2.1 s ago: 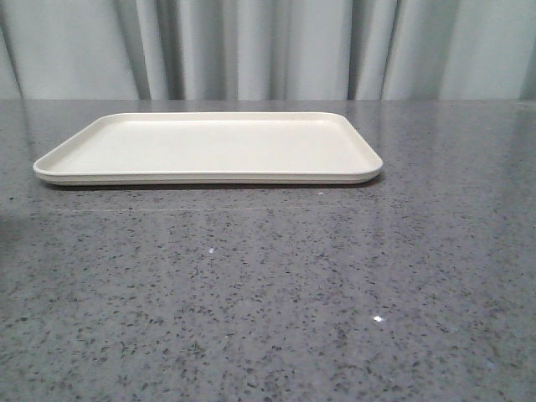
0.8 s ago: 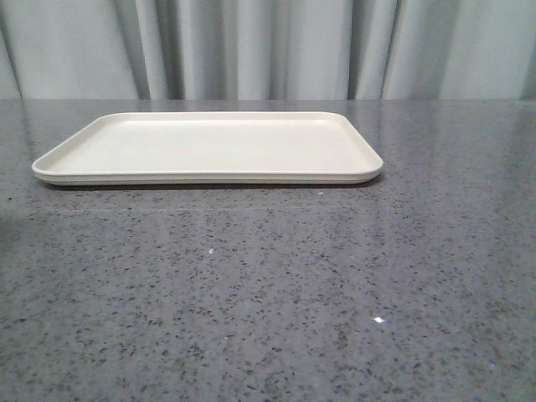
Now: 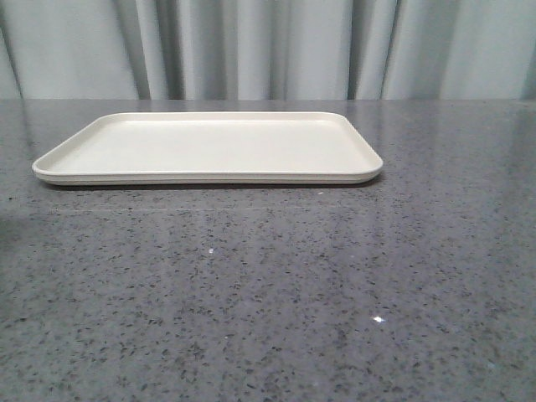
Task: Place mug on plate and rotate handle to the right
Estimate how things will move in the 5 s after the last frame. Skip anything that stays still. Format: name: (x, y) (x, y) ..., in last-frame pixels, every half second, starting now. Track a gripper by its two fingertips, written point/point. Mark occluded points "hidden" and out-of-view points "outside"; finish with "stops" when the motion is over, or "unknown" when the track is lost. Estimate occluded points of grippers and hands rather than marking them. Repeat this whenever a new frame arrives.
white smiley mug with black handle: hidden hidden hidden hidden hidden hidden hidden (23, 23) (98, 52) (191, 89) (220, 103)
left gripper: outside outside outside outside outside outside outside outside outside (155, 71)/(171, 68) (166, 78)/(183, 74)

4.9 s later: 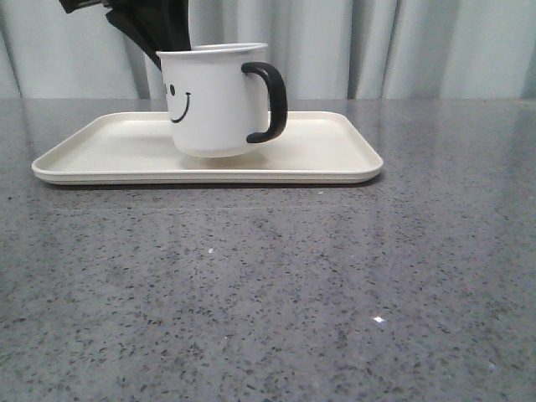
white smiley mug with black handle: (219, 100) (223, 115) stops
left gripper: (165, 75)/(182, 71) (170, 90)/(186, 87) (173, 98)/(190, 94) (156, 86)/(212, 83) outside outside outside outside outside outside outside
right gripper: outside outside outside outside outside outside outside outside outside (230, 59)/(298, 66) (237, 77)/(284, 81)

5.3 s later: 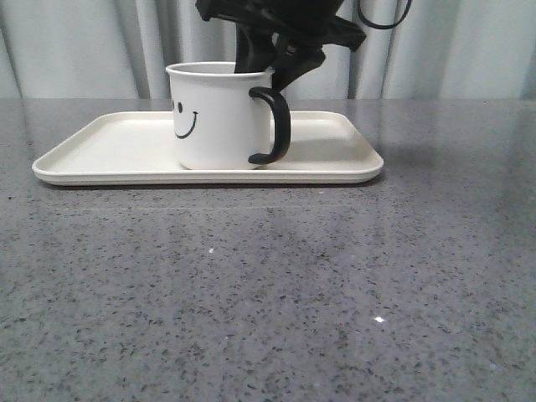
white smiley mug with black handle: (225, 116) (223, 84) (230, 62) (217, 79) (216, 92) (220, 102) (224, 109) (227, 113) stops
right gripper: (242, 91)/(273, 92) (247, 63)/(264, 62) (237, 29)/(254, 26) (216, 55)/(235, 50) (213, 71)/(231, 65) (216, 81)/(234, 74) (220, 88)/(238, 81) (223, 92)/(240, 85) outside outside outside

